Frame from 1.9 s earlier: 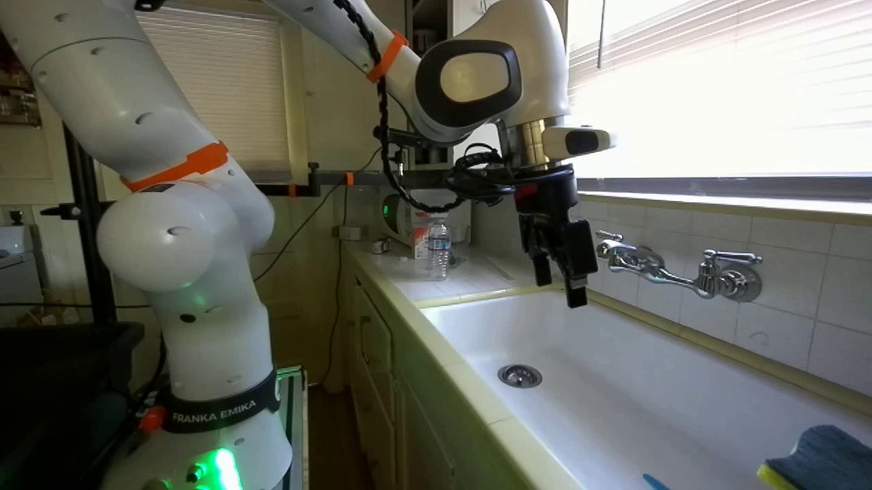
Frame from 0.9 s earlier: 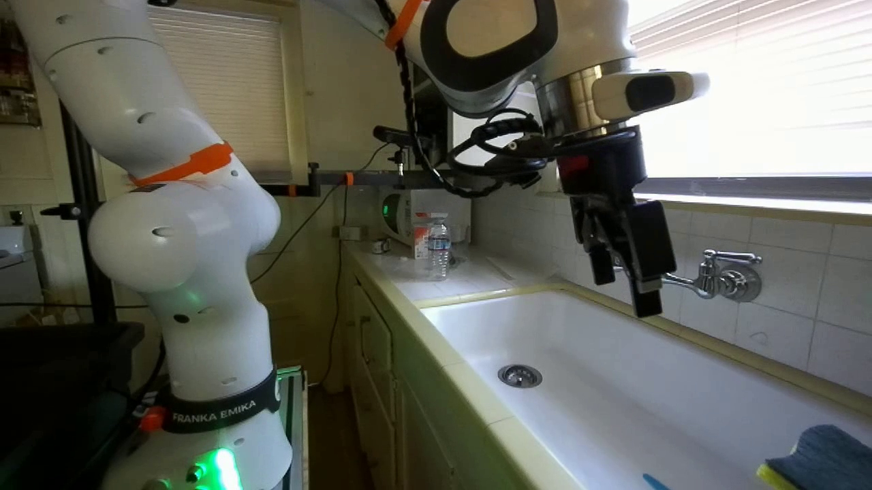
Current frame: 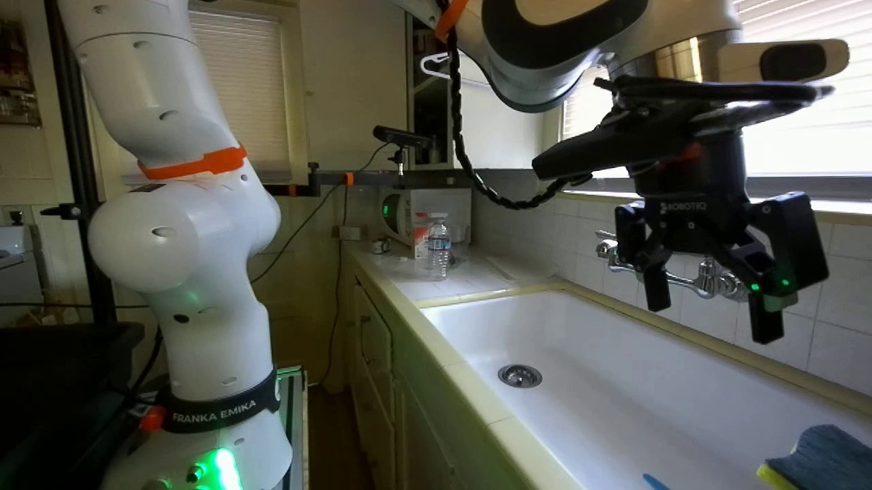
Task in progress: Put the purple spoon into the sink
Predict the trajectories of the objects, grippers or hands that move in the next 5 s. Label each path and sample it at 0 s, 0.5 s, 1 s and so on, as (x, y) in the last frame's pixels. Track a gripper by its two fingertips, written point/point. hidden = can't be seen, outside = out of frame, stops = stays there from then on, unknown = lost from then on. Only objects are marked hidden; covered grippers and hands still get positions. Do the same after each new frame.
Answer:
purple plastic spoon: hidden hidden hidden hidden hidden hidden hidden hidden hidden (738, 282) (711, 314)
gripper: (766, 339)/(663, 312) (777, 340)/(670, 313) outside/(751, 328) outside/(813, 346) outside outside outside outside outside (816, 236)/(807, 236) (731, 288)/(724, 288)

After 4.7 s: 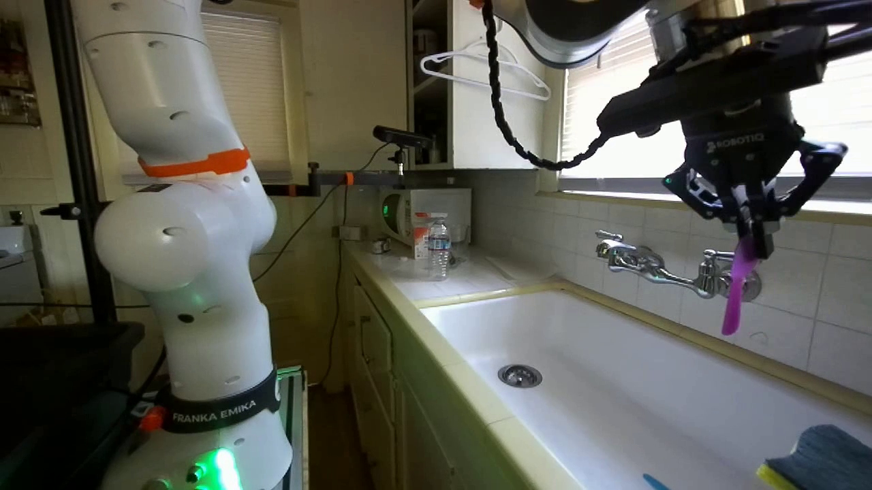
purple plastic spoon: (738, 282) (690, 341) (680, 391) (695, 420) (717, 440) (742, 450) hidden hidden hidden hidden hidden
gripper: (764, 256)/(756, 256) (712, 321)/(706, 320) (704, 373)/(698, 371) (713, 405)/(708, 404) (738, 425)/(732, 423) (760, 433)/(752, 430) (801, 434)/(743, 415) (817, 422)/(729, 395) (814, 401)/(727, 380) (808, 367)/(720, 350) (777, 342)/(692, 325)

